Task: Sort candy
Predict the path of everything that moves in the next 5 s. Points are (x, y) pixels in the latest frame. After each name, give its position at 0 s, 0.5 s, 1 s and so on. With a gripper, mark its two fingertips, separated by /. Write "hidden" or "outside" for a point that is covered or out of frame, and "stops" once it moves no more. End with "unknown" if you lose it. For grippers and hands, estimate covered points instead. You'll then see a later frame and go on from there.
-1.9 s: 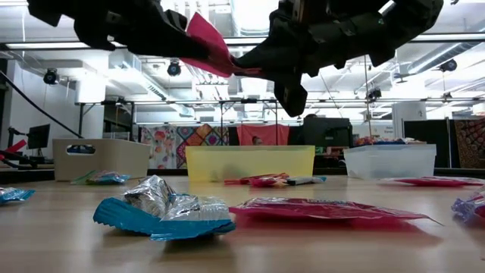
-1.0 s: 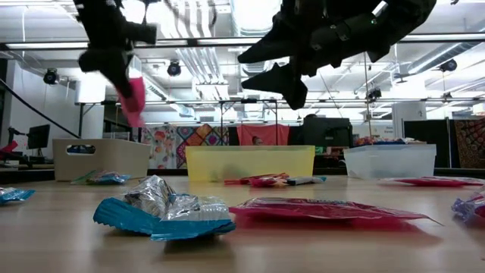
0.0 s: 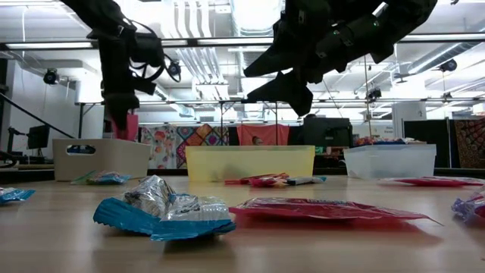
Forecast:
pink candy packet: (125, 133) (119, 145) hidden hidden hidden hidden hidden hidden hidden hidden hidden
purple and orange candy bag: (474, 207) (474, 207) (474, 207) (474, 207) (474, 207) (474, 207) (474, 207) (474, 207) (470, 206) (451, 179) (324, 128)
robot's left gripper: (120, 128)/(120, 128) (119, 132)/(119, 134) (127, 124)/(129, 125) (177, 52)/(177, 46) (187, 30)/(181, 23) (194, 61)/(191, 60) (190, 67)/(186, 66) (189, 67)/(186, 67) (189, 68)/(185, 68) (189, 68)/(185, 68) (186, 72)/(182, 72)
robot's right gripper: (247, 76)/(250, 95) (247, 76)/(249, 95) outside outside (369, 73)/(363, 101) (476, 118)/(476, 137) (465, 110)/(458, 129) outside/(483, 186) (478, 210)/(465, 211) (447, 195)/(447, 195) (318, 110)/(318, 110)

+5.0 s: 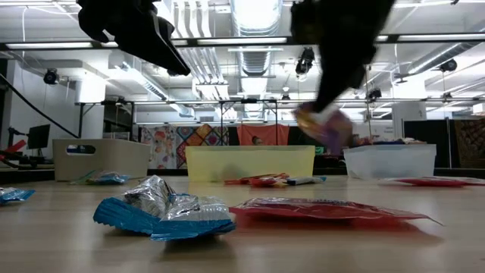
purple and orange candy bag: (324, 128) (277, 127) hidden hidden hidden hidden hidden hidden hidden hidden hidden
blue and white candy bar: (12, 195) (12, 195) (12, 195) (12, 195) (12, 195) (12, 195) (12, 195) (12, 195) (12, 195) (12, 195) (43, 158)
robot's left gripper: (186, 72)/(182, 72) (173, 85)/(169, 85) (169, 88)/(166, 88) (169, 88)/(166, 88) (165, 92)/(163, 92) (129, 116)/(128, 115) (83, 114)/(73, 106) (56, 110)/(35, 96) (29, 161)/outside (22, 187)/outside (12, 190)/(9, 191)
robot's right gripper: (318, 110)/(318, 110) (278, 114)/(278, 114) (272, 154)/(275, 155) (266, 141)/(272, 142) (265, 89)/(269, 93) (304, 87)/(304, 92) (320, 101)/(318, 105) (317, 94)/(314, 99) (318, 100)/(315, 105) stops

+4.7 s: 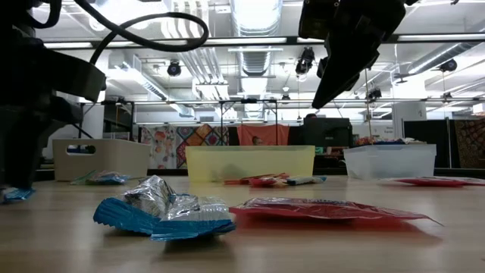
blue and white candy bar: (12, 195) (63, 133) (124, 73) (207, 35) (231, 47) (236, 53) (233, 53) (233, 54) (257, 67) (354, 121) (374, 134)
robot's left gripper: (20, 188)/outside (28, 174)/(27, 174) (155, 48)/(155, 48) (215, 13)/(215, 13) (240, 29)/(240, 29) (243, 35)/(243, 35) (252, 34)/(252, 34) (250, 31)/(250, 31) (240, 34)/(246, 32) (209, 44)/(213, 42) (205, 58)/(209, 57)
robot's right gripper: (318, 100)/(316, 106) (319, 102)/(317, 107) (283, 81)/(281, 87) (245, 48)/(247, 56) (234, 42)/(237, 51) (237, 51)/(242, 59) (234, 50)/(238, 57) (235, 52)/(236, 53) (247, 67)/(247, 67) (367, 116)/(367, 116) (373, 125)/(382, 123)

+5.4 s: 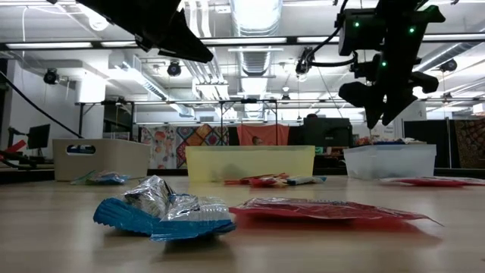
red candy packet: (427, 181) (427, 181) (427, 181) (427, 181) (429, 181) (424, 179) (392, 174) (357, 182) (348, 184) (349, 184) (345, 182)
robot's left gripper: (206, 58)/(209, 57) (208, 60)/(208, 57) (206, 64)/(206, 61) (206, 65)/(205, 62) (206, 65)/(205, 62) (206, 65)/(205, 62) (209, 61)/(206, 56) (211, 55)/(208, 49) (230, 73)/(228, 68) (231, 70)/(229, 65) (233, 66)/(232, 60)
robot's right gripper: (371, 125)/(384, 122) (347, 105)/(353, 108) (420, 146)/(414, 146) (423, 177)/(414, 168) (417, 187)/(411, 181) (415, 182)/(415, 182) (368, 142)/(368, 142) (352, 138)/(352, 138) (351, 144)/(351, 144) (341, 151)/(340, 151) (351, 160)/(347, 161)

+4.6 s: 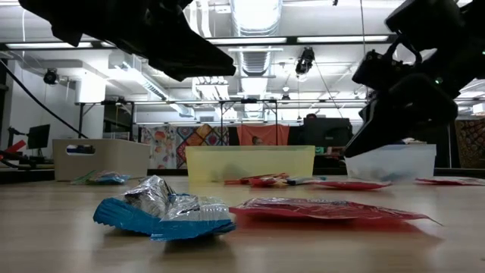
red candy packet: (349, 184) (344, 181) (339, 178) (333, 174) (311, 105) (289, 58) (267, 45) (245, 33) (196, 64) (147, 96) (122, 130)
robot's left gripper: (231, 70)/(230, 64) (233, 66)/(232, 60) (233, 66)/(232, 60) (234, 66)/(232, 60) (241, 47)/(241, 40) (246, 45)/(247, 37) (248, 30)/(250, 21) (249, 26)/(249, 25) (237, 40)/(237, 40) (156, 93)/(156, 93) (123, 126)/(123, 126)
robot's right gripper: (344, 153)/(343, 153) (353, 167)/(349, 167) (357, 202)/(356, 198) (352, 190)/(352, 189) (325, 126)/(325, 126) (300, 63)/(300, 63) (272, 38)/(272, 39) (253, 53)/(254, 53) (254, 40)/(261, 42) (258, 45)/(267, 48) (259, 55)/(268, 57)

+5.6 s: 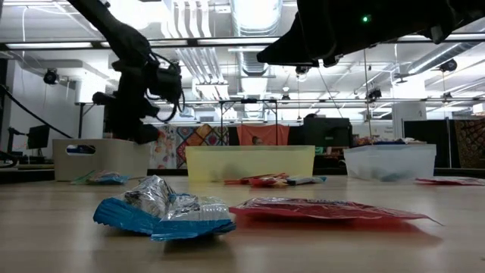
beige plastic bin: (101, 159) (88, 160) stops
robot's left gripper: (119, 143)/(119, 143) (118, 148)/(118, 148) (117, 147)/(120, 150) (118, 142)/(124, 148) (123, 131)/(129, 136) (146, 93)/(153, 94) (171, 15)/(167, 6) (176, 31)/(172, 24) (178, 30)/(174, 23) stops
robot's right gripper: (261, 60)/(269, 63) (260, 60)/(269, 63) (260, 60)/(269, 63) (261, 60)/(269, 63) (260, 60)/(269, 63) (260, 60)/(269, 63) (295, 81)/(295, 105) (476, 83)/(469, 106) outside outside outside

